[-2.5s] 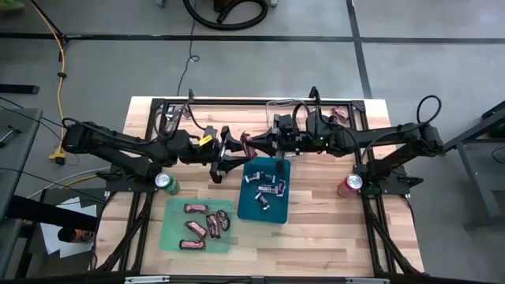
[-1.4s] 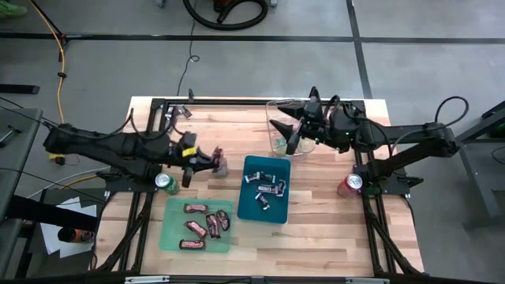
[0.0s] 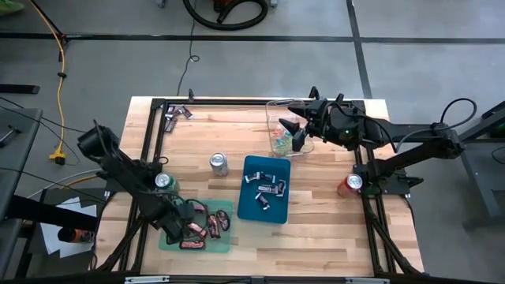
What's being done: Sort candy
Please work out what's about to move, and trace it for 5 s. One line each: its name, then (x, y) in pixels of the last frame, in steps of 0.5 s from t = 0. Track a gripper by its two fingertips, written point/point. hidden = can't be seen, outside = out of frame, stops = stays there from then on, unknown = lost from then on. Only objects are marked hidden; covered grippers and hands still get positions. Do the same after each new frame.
brown candy bar: hidden hidden hidden hidden (340, 114) hidden (340, 114) (340, 114) (338, 111) (332, 92) (273, 99)
robot's left gripper: (179, 220)/(179, 220) (177, 218)/(178, 226) (199, 183)/(201, 196) (224, 136)/(226, 148) (233, 142)/(232, 153) (218, 133)/(216, 144) (210, 118)/(213, 129) (205, 104)/(210, 112) (205, 105)/(210, 113) (186, 99)/(191, 108) (199, 113)/(202, 124)
robot's right gripper: (280, 119)/(288, 108) (280, 119)/(288, 109) (279, 120)/(288, 110) (274, 127)/(281, 117) (261, 152)/(264, 140) (284, 106)/(295, 104) (327, 98)/(340, 98) (332, 111)/(343, 110) (333, 112)/(336, 112) (326, 86)/(327, 86) (272, 90)/(272, 90)

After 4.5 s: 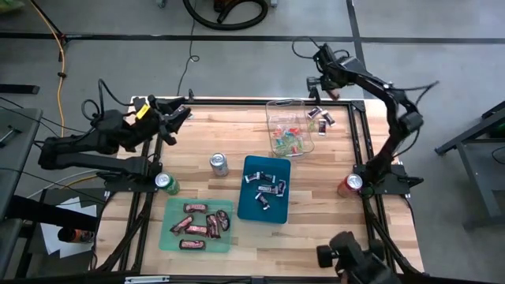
brown candy bar: (332, 92) (273, 99) (244, 139) (239, 152) (231, 165) (212, 189) (193, 212) (195, 220) stops
robot's left gripper: (186, 99)/(191, 108) (199, 113)/(202, 124) (233, 137)/(234, 149) (243, 150)/(243, 163) (243, 153)/(243, 156) (215, 164)/(215, 165) (193, 215)/(192, 217) (202, 215)/(202, 217) (198, 217)/(198, 223) (195, 212)/(195, 224) (209, 166)/(211, 175)
robot's right gripper: (326, 86)/(327, 86) (272, 90)/(272, 90) (238, 137)/(238, 137) (238, 149)/(238, 149) (235, 142)/(235, 139) (244, 125)/(247, 109) (250, 127)/(253, 112) stops

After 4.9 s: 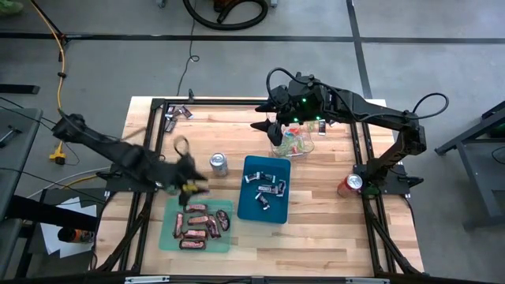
small green wrapped candy: (311, 126) (311, 126) (311, 126) (311, 126) (311, 126) (311, 126) (311, 126) (311, 125) (313, 111) (308, 106) (293, 117)
robot's left gripper: (207, 181)/(209, 191) (206, 130)/(208, 141) (205, 124)/(206, 135) (207, 123)/(209, 134) (206, 122)/(210, 131) (206, 121)/(210, 130) (205, 123)/(209, 132) (205, 122)/(209, 131) stops
robot's right gripper: (252, 126)/(256, 112) (252, 126)/(256, 112) (256, 129)/(260, 115) (297, 108)/(311, 102) (318, 99)/(332, 99) (310, 122)/(321, 126) (304, 121)/(313, 128) (310, 120)/(317, 125) (315, 113)/(315, 113) (313, 93)/(313, 93) (295, 106)/(295, 106)

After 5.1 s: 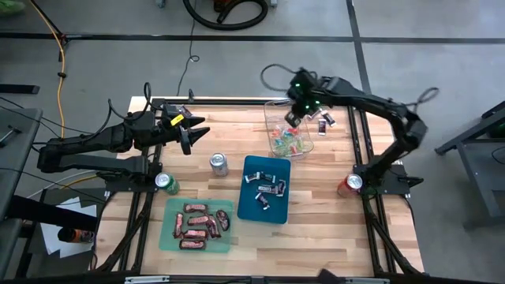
small green wrapped candy: (290, 120) (290, 140) (284, 138) stops
robot's left gripper: (205, 119)/(209, 127) (205, 119)/(209, 127) (205, 119)/(209, 127) (205, 119)/(209, 127) (204, 121)/(209, 129) (204, 120)/(209, 128) (204, 117)/(209, 125) (205, 101)/(215, 104) (182, 108)/(192, 108) (184, 111)/(194, 108) (184, 117)/(193, 113)
robot's right gripper: (292, 112)/(292, 112) (290, 132)/(290, 132) (287, 132)/(287, 132) (287, 136)/(286, 132) (285, 121)/(284, 109) (268, 111)/(269, 99) (270, 113)/(271, 101) (283, 102)/(286, 90) stops

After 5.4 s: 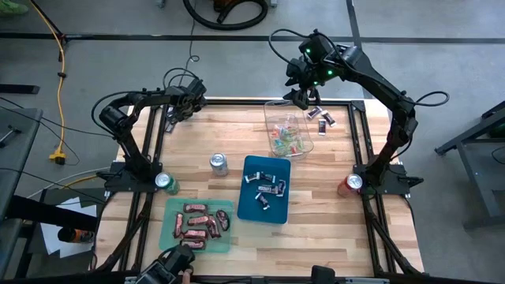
mini dark chocolate bar: hidden (206, 116) (204, 109) (197, 100) (206, 116) (226, 150) (264, 170) (274, 177) (265, 185) stops
robot's left gripper: (184, 116)/(192, 111) (186, 123)/(191, 121) (191, 115)/(191, 115) (192, 101)/(192, 101) (211, 127)/(211, 127) (227, 157)/(227, 157) (259, 174)/(259, 174) (269, 180)/(269, 181) (266, 173)/(266, 181) (242, 138)/(240, 149) (232, 142)/(229, 154)
robot's right gripper: (284, 99)/(286, 87) (284, 98)/(286, 87) (284, 98)/(287, 87) (282, 97)/(285, 85) (274, 119)/(273, 108) (281, 149)/(283, 135) (311, 133)/(317, 119) (314, 147)/(321, 135) (305, 158)/(311, 149) (288, 125)/(291, 116) (268, 138)/(273, 130)

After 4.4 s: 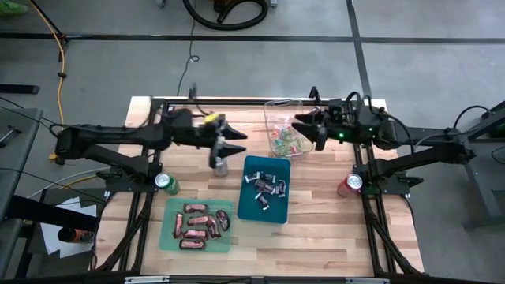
mini dark chocolate bar: hidden hidden (322, 127) (322, 127) (322, 127) (322, 127) (316, 120) (309, 110) (302, 101) (281, 119) (265, 134)
robot's left gripper: (248, 139)/(247, 150) (232, 142)/(229, 153) (232, 134)/(231, 145) (229, 116)/(232, 123) (228, 113)/(231, 120) (227, 111)/(231, 118) (228, 112)/(231, 119) (222, 107)/(225, 115) (218, 101)/(223, 110) (223, 112)/(225, 121) (225, 121)/(225, 130)
robot's right gripper: (292, 125)/(295, 118) (268, 142)/(272, 133) (292, 101)/(304, 94) (327, 85)/(339, 84) (321, 110)/(332, 108) (317, 126)/(328, 125) (320, 129)/(323, 128) (325, 112)/(325, 112) (302, 102)/(302, 102) (278, 121)/(278, 121) (264, 139)/(264, 139)

